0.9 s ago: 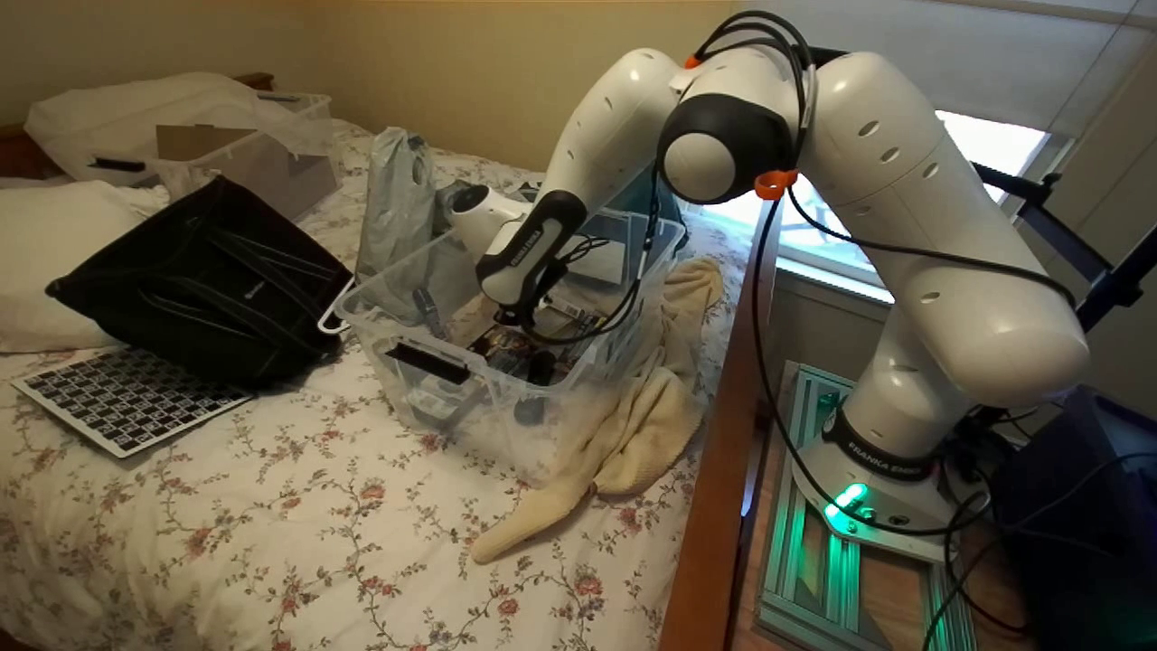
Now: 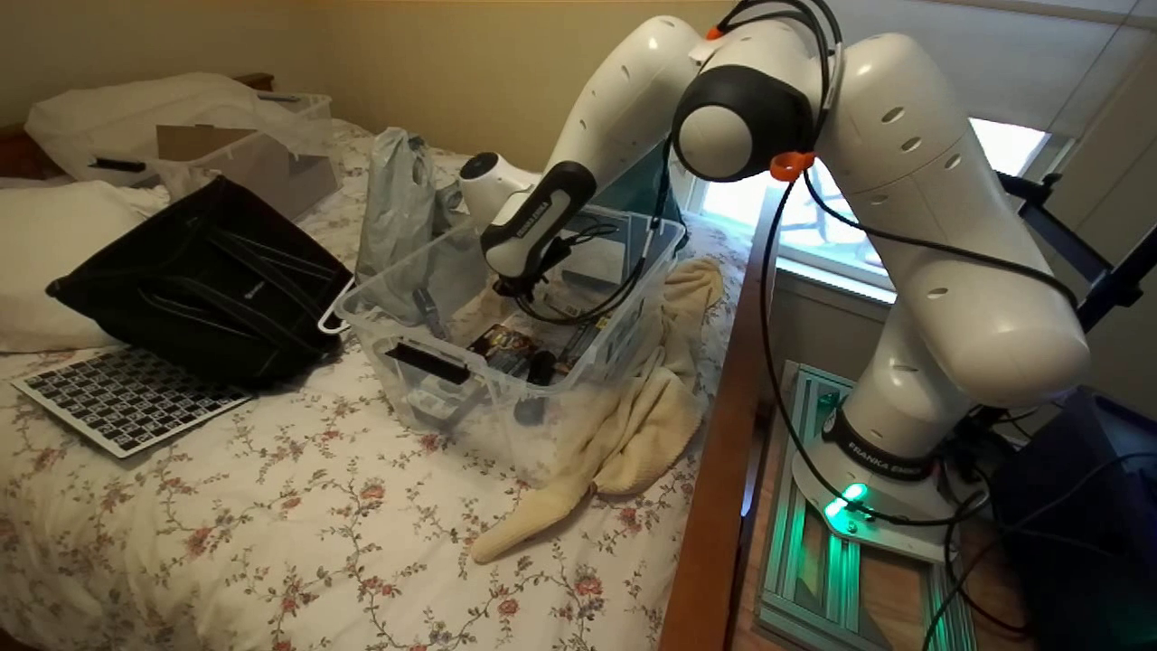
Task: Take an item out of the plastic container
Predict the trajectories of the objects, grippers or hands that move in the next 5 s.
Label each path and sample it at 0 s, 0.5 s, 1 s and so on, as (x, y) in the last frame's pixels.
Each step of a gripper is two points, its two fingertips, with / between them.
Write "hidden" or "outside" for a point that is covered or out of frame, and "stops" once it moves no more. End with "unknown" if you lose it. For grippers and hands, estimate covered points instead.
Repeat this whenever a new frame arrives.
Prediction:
small white box: (557, 324) (550, 306) (544, 288) (539, 261) (536, 235) (529, 205) (518, 186) (493, 175) (461, 181) (450, 186) (448, 188)
gripper: (529, 297)/(529, 298) (536, 277)/(535, 277) (536, 264)/(536, 264) (535, 240)/(535, 241) (535, 215)/(535, 215) (529, 186)/(528, 186) (521, 170)/(520, 170) (497, 149)/(497, 149) (454, 169)/(454, 169) stops

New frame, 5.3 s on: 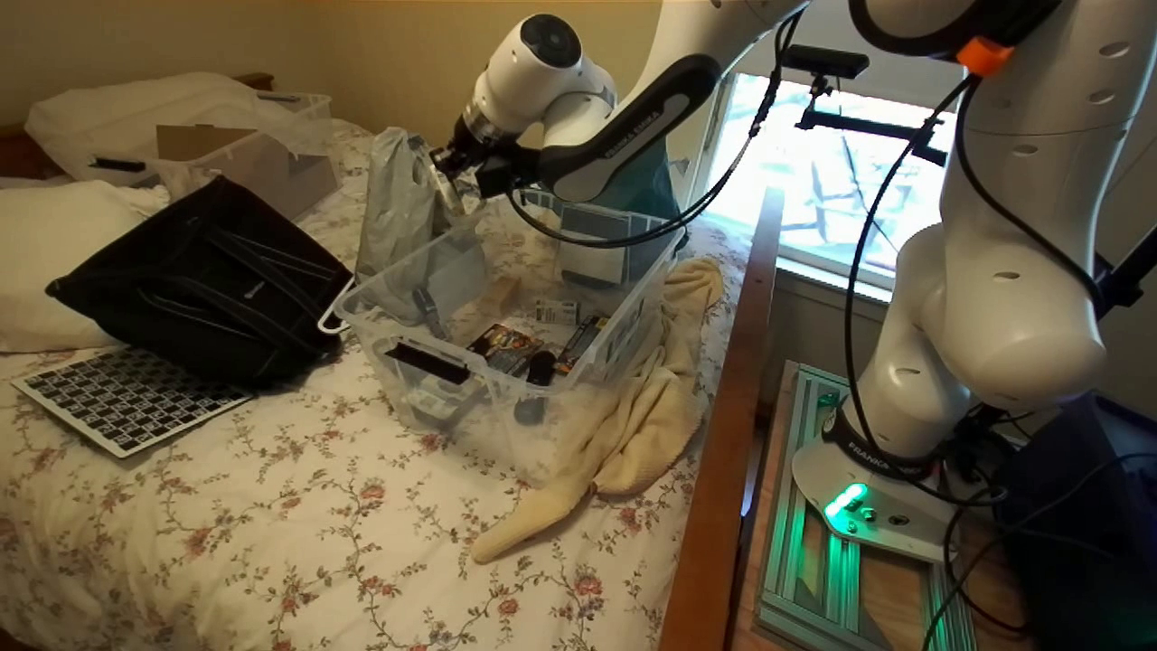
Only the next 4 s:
small white box: (445, 190) (435, 197) (429, 201) (420, 206) (427, 324) stops
gripper: (448, 174)/(447, 174) (436, 184)/(435, 184) (430, 187)/(430, 187) (419, 192)/(419, 192) (422, 187)/(406, 193) (430, 179)/(395, 192) (430, 174)/(391, 185) (437, 172)/(398, 183) (462, 181)/(424, 193)

